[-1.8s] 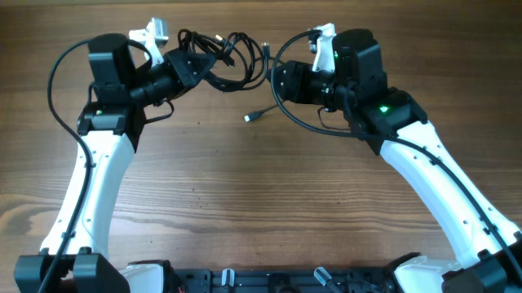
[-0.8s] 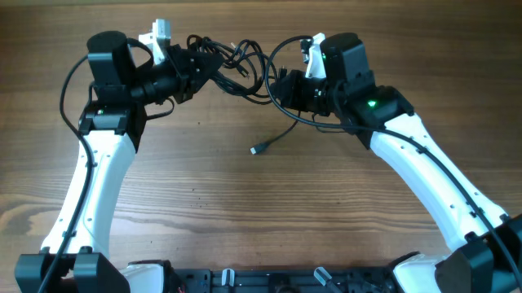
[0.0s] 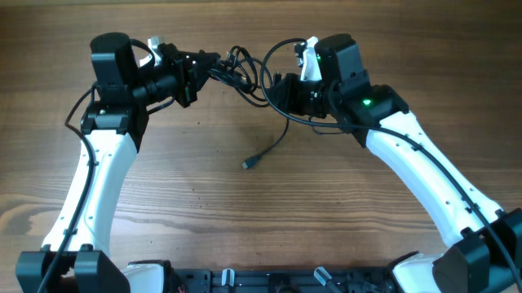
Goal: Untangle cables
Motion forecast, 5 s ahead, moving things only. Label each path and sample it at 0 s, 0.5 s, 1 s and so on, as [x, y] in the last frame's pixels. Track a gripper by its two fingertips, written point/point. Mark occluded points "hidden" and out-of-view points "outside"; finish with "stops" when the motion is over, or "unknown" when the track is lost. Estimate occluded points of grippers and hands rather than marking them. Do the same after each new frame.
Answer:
tangled black cables: [243, 78] [243, 80] [240, 77] [232, 64] [242, 78] [255, 86] [259, 82] [259, 78] [256, 68] [259, 72] [250, 69]
robot's left gripper: [217, 59]/[217, 57] [213, 57]/[213, 55] [214, 55]/[213, 53] [201, 54]/[201, 53] [221, 76]/[222, 75] [251, 78]/[252, 77] [254, 76]/[255, 76] [253, 74]/[253, 74] [249, 62]/[250, 62] [255, 66]/[256, 65] [241, 75]/[242, 74]
robot's right gripper: [269, 95]/[270, 95] [269, 97]/[270, 97] [270, 100]/[270, 100] [269, 108]/[288, 111] [291, 87]/[309, 89] [285, 69]/[303, 66] [276, 63]/[292, 67] [275, 54]/[290, 61] [268, 50]/[285, 59] [259, 47]/[268, 52] [289, 56]/[289, 56]

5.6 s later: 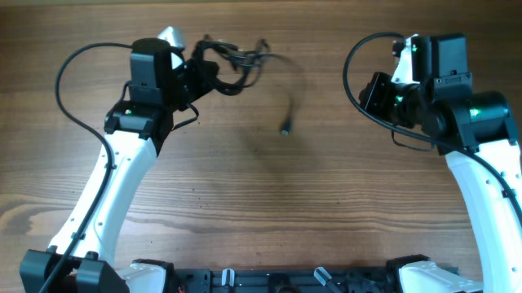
tangled black cables: [238, 67] [258, 76] [269, 91] [273, 105] [277, 115] [277, 112] [279, 106] [279, 106] [272, 109] [260, 111] [258, 119]
robot's left gripper: [216, 68]/[217, 67] [242, 70]/[242, 70] [249, 88]/[250, 89] [258, 99]/[259, 100] [263, 108]/[263, 108] [266, 107]/[266, 108] [266, 97]/[266, 97] [266, 98]/[267, 99] [266, 99]/[267, 100] [266, 98]/[267, 99] [254, 112]/[263, 110]
robot's right gripper: [361, 95]/[361, 95] [341, 78]/[342, 78] [291, 68]/[299, 66] [271, 92]/[279, 85] [275, 89]/[279, 86] [268, 79]/[276, 73] [285, 63]/[300, 58] [276, 82]/[290, 69] [262, 76]/[270, 68] [248, 60]/[249, 59] [279, 34]/[279, 34]

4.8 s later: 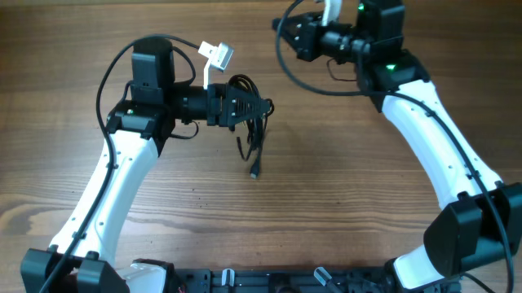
tangled black cables: [251, 116] [268, 124] [267, 124] [267, 124] [267, 124] [268, 122] [269, 122] [269, 126] [268, 134] [268, 133] [270, 119]
robot's left gripper: [265, 104]/[268, 106] [239, 111]/[252, 107] [243, 98]/[260, 94] [255, 114]/[272, 113] [267, 109]/[283, 110] [268, 107]/[281, 108] [276, 106]/[276, 106] [268, 112]/[269, 112] [267, 122]/[268, 122] [267, 121]/[267, 121] [262, 109]/[262, 109]
robot's right gripper: [274, 25]/[274, 25] [296, 64]/[296, 64] [312, 72]/[325, 74] [312, 72]/[328, 75] [312, 72]/[328, 75] [312, 72]/[329, 75] [303, 76]/[319, 75] [274, 96]/[290, 82] [269, 111]/[289, 90] [278, 114]/[283, 109] [294, 98]/[295, 98]

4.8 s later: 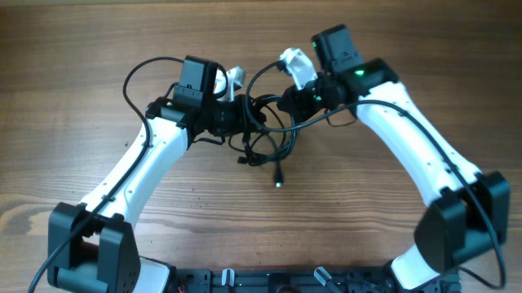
tangled black cables: [268, 132] [273, 101] [280, 93] [277, 79] [272, 63] [255, 61] [247, 86] [248, 95] [253, 88] [265, 93] [227, 119]
robot's left gripper: [263, 118]/[263, 118] [226, 100]/[226, 99] [232, 84]/[232, 84] [255, 54]/[255, 54] [246, 24]/[246, 24] [219, 13]/[219, 13] [232, 43]/[232, 43] [236, 55]/[236, 55] [243, 66]/[243, 66] [219, 78]/[219, 78] [195, 79]/[196, 79]
robot's right gripper: [282, 104]/[282, 104] [337, 76]/[337, 76] [376, 78]/[376, 78] [385, 83]/[386, 84] [354, 91]/[355, 91] [336, 78]/[351, 78] [278, 76]/[295, 65] [259, 77]/[278, 63] [272, 58]/[273, 58] [327, 64]/[328, 64] [381, 54]/[381, 54]

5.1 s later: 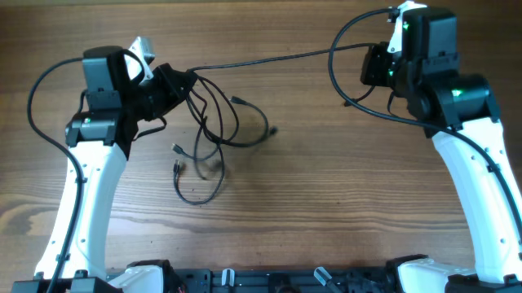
tangled black cables: [222, 122] [224, 112] [229, 105] [235, 97] [247, 97] [250, 104] [230, 116] [238, 131] stops
robot's left gripper: [191, 79]/[192, 78] [207, 66]/[207, 66] [205, 46]/[205, 46] [206, 48]/[206, 48] [215, 80]/[215, 80] [187, 78]/[187, 78] [229, 74]/[233, 74] [230, 91]/[260, 89] [228, 26]/[236, 26] [230, 103]/[241, 99] [245, 119]/[261, 116]
robot's right gripper: [375, 54]/[376, 54] [326, 62]/[354, 53] [257, 87]/[278, 72] [233, 84]/[235, 83] [297, 61]/[298, 61] [426, 42]/[445, 48] [382, 38]/[421, 46] [370, 42]/[411, 49] [338, 54]/[375, 57] [330, 62]/[366, 65] [330, 64]/[366, 67]

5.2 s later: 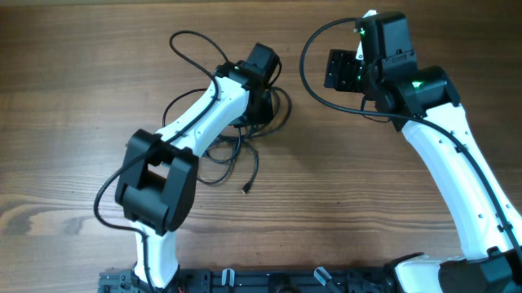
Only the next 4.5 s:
tangled black cables: [235, 130] [235, 130] [242, 112] [236, 94] [203, 94] [216, 90] [229, 87] [236, 87] [241, 88] [238, 85]
robot's left gripper: [248, 120]/[261, 118] [249, 120]/[259, 119] [254, 121]/[254, 121] [241, 30]/[241, 30] [218, 14]/[218, 14] outside outside outside outside outside
robot's right gripper: [330, 64]/[366, 67] [330, 65]/[366, 67] [330, 66]/[367, 69] [329, 64]/[366, 66] [278, 71]/[304, 59] [272, 64]/[294, 52] [273, 59]/[296, 49] [243, 65]/[262, 57] [221, 69]/[236, 61] [248, 68]/[248, 68]

